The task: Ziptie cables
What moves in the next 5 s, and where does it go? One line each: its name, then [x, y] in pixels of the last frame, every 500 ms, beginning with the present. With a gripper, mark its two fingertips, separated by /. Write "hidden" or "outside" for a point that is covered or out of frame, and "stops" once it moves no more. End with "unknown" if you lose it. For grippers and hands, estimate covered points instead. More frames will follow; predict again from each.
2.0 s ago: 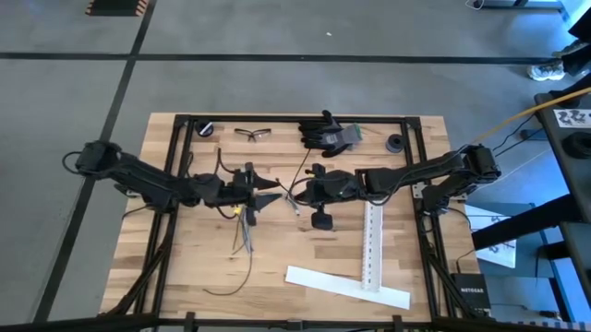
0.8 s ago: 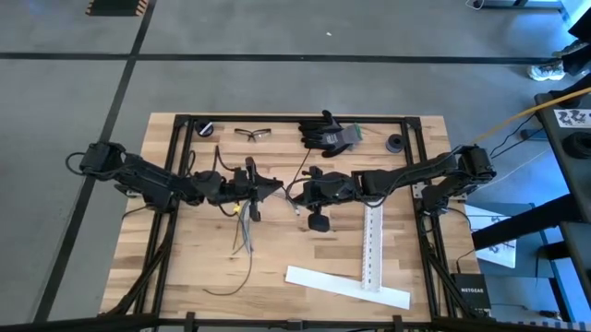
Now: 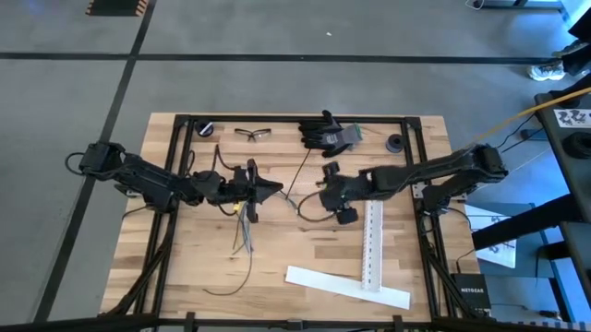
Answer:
black zip tie: [293, 204] [290, 211] [289, 212] [288, 214] [287, 216] [286, 217] [287, 218] [290, 223] [284, 221] [278, 208] [276, 207]
robot's left gripper: [283, 185]/[283, 185] [283, 188]/[283, 188] [283, 187]/[283, 187] [283, 187]/[283, 187] [283, 187]/[283, 187] [283, 187]/[283, 187] [283, 189]/[283, 189] [284, 190]/[284, 190] [284, 195]/[284, 195] [280, 197]/[280, 197] [277, 196]/[277, 196]
robot's right gripper: [322, 200]/[319, 189] [306, 203]/[301, 197] [303, 226]/[298, 223] [297, 224]/[291, 224] [302, 229]/[297, 229] [300, 231]/[294, 231] [287, 226]/[282, 227] [284, 237]/[284, 237] [274, 242]/[274, 242] [268, 223]/[268, 223] [266, 216]/[266, 216]

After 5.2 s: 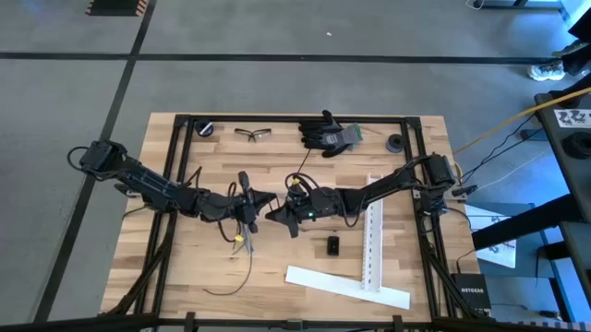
robot's right gripper: [266, 216]/[266, 216] [266, 216]/[266, 216] [267, 216]/[267, 216] [266, 217]/[266, 217] [266, 216]/[266, 216] [266, 213]/[266, 213] [266, 208]/[266, 208] [265, 210]/[265, 210] [265, 203]/[265, 203] [265, 202]/[265, 202] [266, 208]/[266, 207]

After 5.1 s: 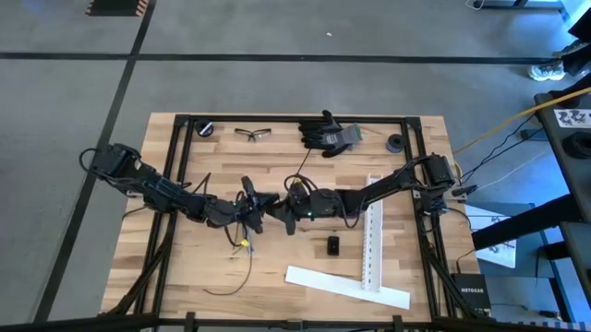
black zip tie: [278, 205] [287, 207] [294, 208] [293, 209] [292, 210] [290, 211] [284, 217] [282, 217] stops
robot's right gripper: [266, 209]/[266, 207] [273, 220]/[274, 210] [300, 206]/[298, 197] [293, 204]/[289, 198] [291, 213]/[286, 208] [291, 217]/[285, 214] [280, 225]/[280, 225] [274, 244]/[274, 244] [278, 234]/[278, 234] stops

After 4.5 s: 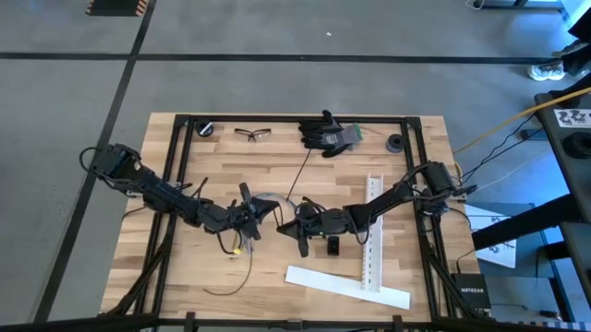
black zip tie: [279, 218] [279, 217] [278, 216] [278, 216] [277, 214] [275, 210] [275, 207] stops
robot's right gripper: [277, 230]/[277, 230] [275, 231]/[275, 231] [275, 229]/[275, 229] [275, 228]/[275, 228] [274, 225]/[274, 225] [272, 217]/[272, 217] [269, 205]/[269, 205] [269, 217]/[269, 214] [285, 221]/[284, 210] [282, 200]/[283, 189] [272, 206]/[270, 197]

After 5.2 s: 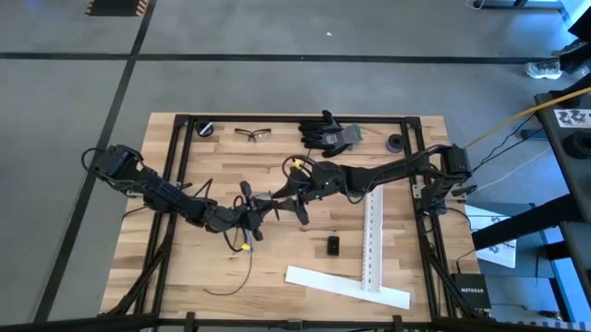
grey cable bundle: [250, 223] [250, 223] [250, 223] [250, 223] [250, 223] [250, 223] [250, 223] [248, 226] [245, 230] [241, 234] [240, 234]
black zip tie: [298, 175] [298, 175] [298, 175] [298, 175] [298, 175] [298, 175] [298, 175] [300, 181] [303, 191] [306, 201] [306, 201]
robot's left gripper: [278, 202]/[278, 202] [278, 202]/[278, 202] [279, 204]/[279, 204] [278, 205]/[278, 205] [278, 205]/[278, 205] [278, 205]/[278, 205] [279, 204]/[279, 204] [279, 205]/[279, 205] [279, 205]/[279, 205] [279, 209]/[279, 209] [276, 223]/[276, 223]
robot's right gripper: [272, 206]/[272, 199] [271, 203]/[271, 203] [267, 194]/[267, 194] [284, 193]/[285, 185] [297, 216]/[300, 205] [295, 216]/[299, 206] [294, 216]/[299, 206] [296, 213]/[299, 207] [297, 227]/[297, 226] [291, 248]/[290, 239] [295, 242]/[288, 232]

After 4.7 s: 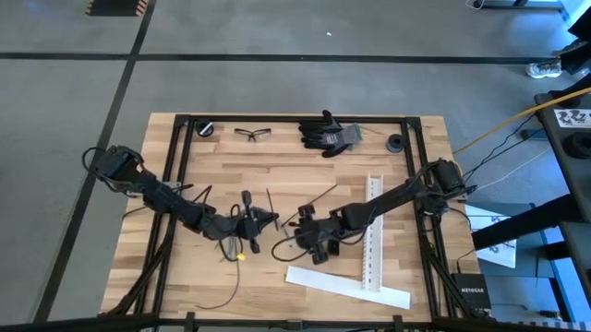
black zip tie: [273, 213] [272, 218] [272, 220] [277, 215] [282, 210] [282, 213] stops
robot's right gripper: [298, 246]/[295, 234] [288, 242]/[281, 233] [284, 231]/[284, 230] [276, 227]/[276, 227] [277, 228]/[277, 228] [275, 227]/[275, 226] [276, 230]/[276, 226] [279, 231]/[279, 228] [281, 227]/[282, 224] [280, 226]/[281, 219] [285, 228]/[286, 221]

